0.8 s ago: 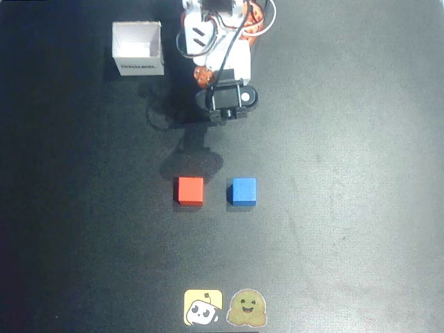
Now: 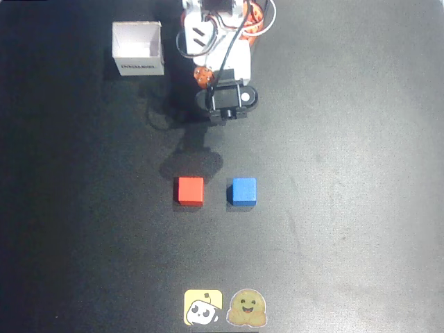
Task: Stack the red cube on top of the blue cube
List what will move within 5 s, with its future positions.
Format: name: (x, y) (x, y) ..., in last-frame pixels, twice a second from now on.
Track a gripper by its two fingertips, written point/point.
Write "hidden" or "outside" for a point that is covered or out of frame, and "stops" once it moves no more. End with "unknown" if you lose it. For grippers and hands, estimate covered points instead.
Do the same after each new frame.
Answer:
red cube: (191, 191) (191, 191) (191, 191) (191, 191) (191, 191) (191, 191) (191, 191) (191, 191) (193, 186) (223, 179) (241, 180)
orange and white gripper: (221, 115)/(228, 115) (221, 114)/(227, 114) (220, 112)/(227, 112) (215, 121)/(222, 121) (193, 164)/(205, 165) (176, 183)/(204, 186) (171, 191)/(206, 195) (176, 193)/(204, 196) (180, 190)/(206, 191) (210, 185)/(236, 185) (229, 186)/(254, 185)

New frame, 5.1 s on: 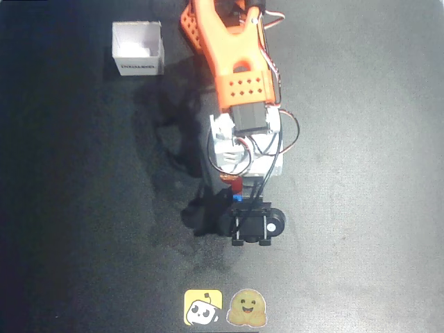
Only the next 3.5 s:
orange and white gripper: (231, 187)/(257, 185) (232, 187)/(258, 186) (231, 188)/(259, 186) (222, 191)/(260, 187) (222, 191)/(258, 188) (228, 159)/(234, 159) (221, 139)/(227, 139) (216, 114)/(223, 114)

